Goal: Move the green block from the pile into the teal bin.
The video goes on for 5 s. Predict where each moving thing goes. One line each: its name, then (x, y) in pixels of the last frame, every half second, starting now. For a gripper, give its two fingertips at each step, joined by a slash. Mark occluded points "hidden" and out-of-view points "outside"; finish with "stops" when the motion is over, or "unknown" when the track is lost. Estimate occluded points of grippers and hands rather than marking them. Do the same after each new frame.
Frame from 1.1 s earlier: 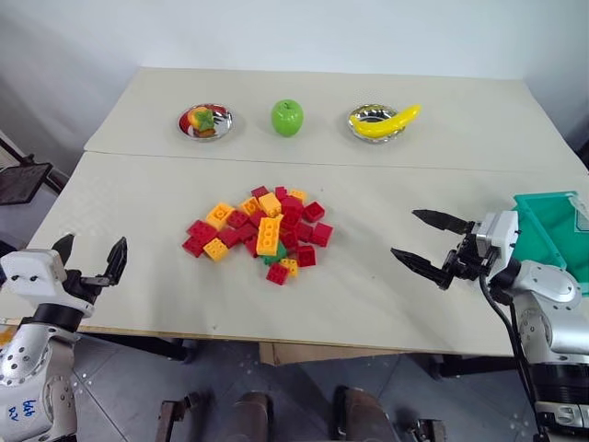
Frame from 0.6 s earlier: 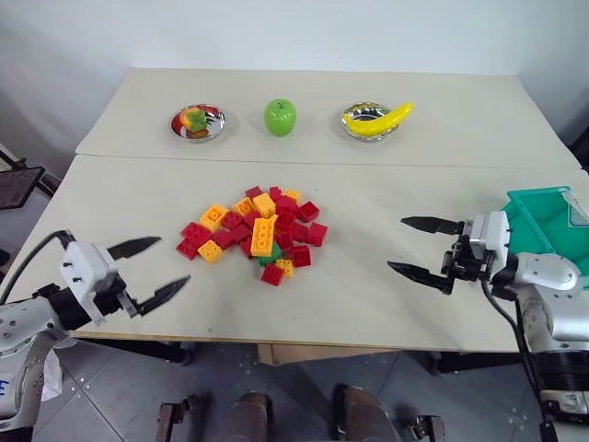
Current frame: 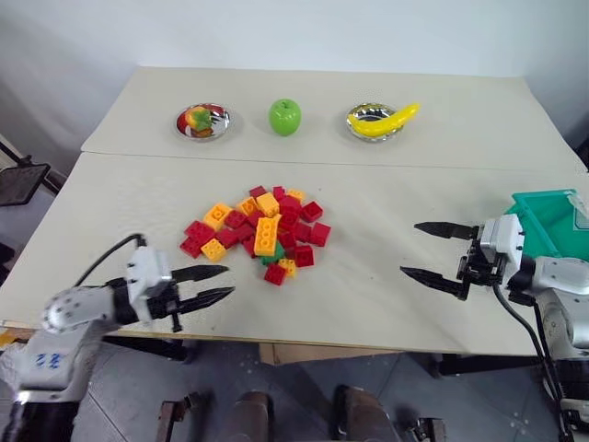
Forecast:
green block: (270, 251) (270, 251) (270, 251) (270, 251) (270, 251) (270, 251) (269, 252) (265, 251) (289, 248) (396, 247) (396, 251)
long yellow block: (265, 237) (256, 216) (248, 196) stops
small red block: (274, 274) (274, 274) (274, 274) (274, 274) (274, 274) (274, 274) (282, 279) (292, 284) stops
left gripper: (229, 268)/(236, 288) (263, 247)/(265, 254) (270, 240)/(271, 243) (230, 274)/(234, 280) (178, 260)/(191, 279) (240, 252)/(254, 277) (259, 245)/(276, 271) (265, 237)/(283, 263) (287, 238)/(298, 257) (397, 237)/(404, 257) (347, 235)/(355, 267)
right gripper: (413, 226)/(399, 267) (416, 221)/(398, 263) (414, 225)/(395, 267) (410, 234)/(394, 276) (411, 221)/(394, 262) (410, 219)/(391, 260) (413, 220)/(392, 261) (414, 217)/(392, 257) (432, 223)/(406, 262) (495, 247)/(456, 280) (482, 248)/(448, 282)

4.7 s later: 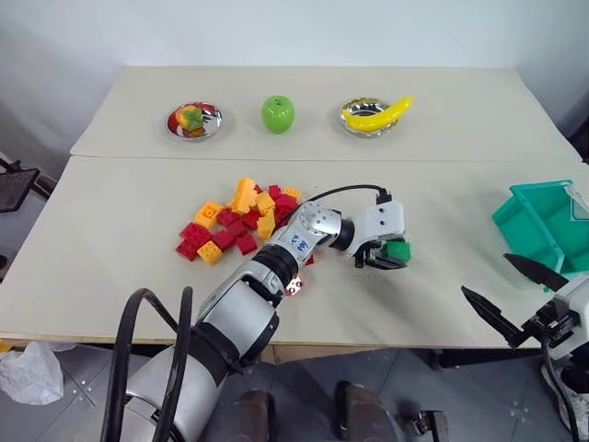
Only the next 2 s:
green block: (397, 251) (395, 251) (394, 251) (389, 247) (485, 209)
left gripper: (403, 241)/(408, 265) (319, 232)/(328, 268) (248, 231)/(261, 276) (242, 239)/(258, 283) (281, 203)/(301, 249)
right gripper: (502, 254)/(461, 286) (472, 244)/(442, 280) (428, 229)/(413, 267) (392, 234)/(386, 258) (489, 204)/(470, 217)

